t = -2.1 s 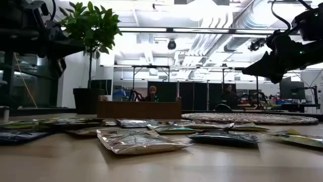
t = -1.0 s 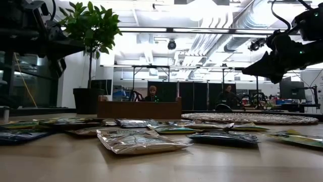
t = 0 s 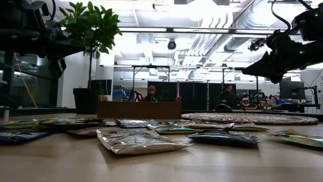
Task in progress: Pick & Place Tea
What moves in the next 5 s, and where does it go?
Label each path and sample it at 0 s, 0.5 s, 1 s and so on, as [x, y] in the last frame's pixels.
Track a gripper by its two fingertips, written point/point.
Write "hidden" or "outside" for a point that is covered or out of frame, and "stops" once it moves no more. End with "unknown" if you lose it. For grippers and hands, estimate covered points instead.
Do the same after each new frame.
yellow-green tea packet: [70, 121] [70, 121] [70, 121] [70, 121] [70, 121] [70, 121] [70, 121] [70, 121] [71, 121] [73, 119] [78, 113]
robot's left gripper: [83, 40]/[83, 40] [83, 35]/[83, 34] [84, 32]/[81, 23] [87, 53]/[85, 47] [74, 75]/[68, 70] [70, 89]/[58, 84] [73, 101]/[61, 99] [72, 112]/[61, 111] [63, 120]/[54, 120] [61, 120]/[58, 120] [60, 120]/[60, 120]

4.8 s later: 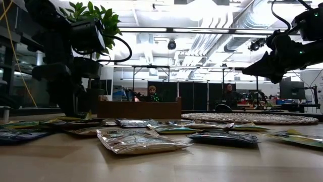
yellow-green tea packet: [75, 117] [82, 106] [90, 94] [106, 82] [114, 86] [118, 92] [118, 96] [118, 99] [119, 100] stops
robot's left gripper: [59, 120]/[58, 120] [64, 111]/[64, 111] [91, 83]/[91, 83] [106, 71]/[106, 71] [116, 75]/[116, 75] [117, 78]/[117, 78] [118, 86]/[118, 86] [117, 87]/[117, 87] [118, 86]/[118, 89] [117, 79]/[118, 85] [115, 66]/[116, 73]

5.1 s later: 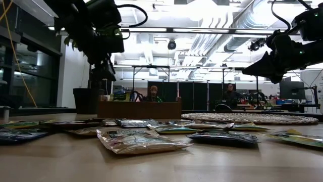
robot's left gripper: [113, 65]/[114, 71] [91, 68]/[91, 67] [59, 76]/[56, 72] [35, 86]/[24, 75] [32, 99]/[20, 89] [44, 99]/[36, 90] [41, 111]/[28, 96] [40, 118]/[26, 100] [33, 117]/[18, 95] [19, 113]/[6, 94] [15, 112]/[5, 97]

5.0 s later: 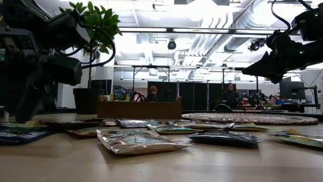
yellow-green tea packet: [17, 125] [14, 124] [11, 123] [12, 123] [15, 124] [18, 124] [18, 124] [18, 124] [23, 124] [37, 117] [44, 103]
robot's left gripper: [15, 112]/[5, 97] [13, 111]/[6, 101] [9, 107]/[9, 106] [12, 107]/[12, 107] [37, 87]/[37, 87] [59, 64]/[59, 64] [37, 87]/[37, 87] [44, 103]/[29, 98] [42, 123]/[28, 126] [39, 124]/[38, 124] [52, 91]/[52, 91]

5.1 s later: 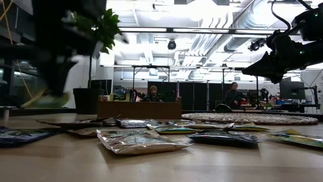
yellow-green tea packet: [46, 100] [95, 75] [117, 84] [117, 90] [117, 97] [115, 102] stops
robot's left gripper: [62, 82]/[62, 82] [101, 60]/[101, 60] [121, 68]/[121, 68] [122, 76]/[122, 76] [120, 80]/[120, 80] [118, 86]/[118, 86] [119, 84]/[117, 89] [118, 78]/[115, 86] [127, 70]/[127, 75] [130, 68]/[139, 65] [120, 73]/[128, 71]

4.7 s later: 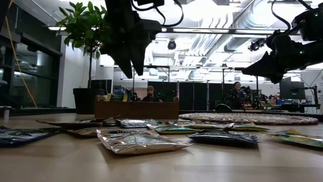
dark foil tea packet: [102, 122] [102, 122] [102, 122] [102, 122] [102, 122] [102, 122] [102, 122] [102, 122] [102, 122] [101, 121] [99, 115]
dark brown tea packet: [70, 124] [70, 124] [70, 124] [70, 124] [70, 124] [70, 124] [70, 124] [74, 124] [77, 124] stops
robot's left gripper: [130, 68]/[140, 65] [117, 71]/[124, 70] [98, 86]/[112, 85] [107, 74]/[123, 77] [104, 87]/[120, 93] [100, 95]/[115, 103] [99, 93]/[113, 102] [95, 101]/[108, 112] [96, 100]/[108, 111] [102, 105]/[103, 105] [105, 97]/[105, 97]

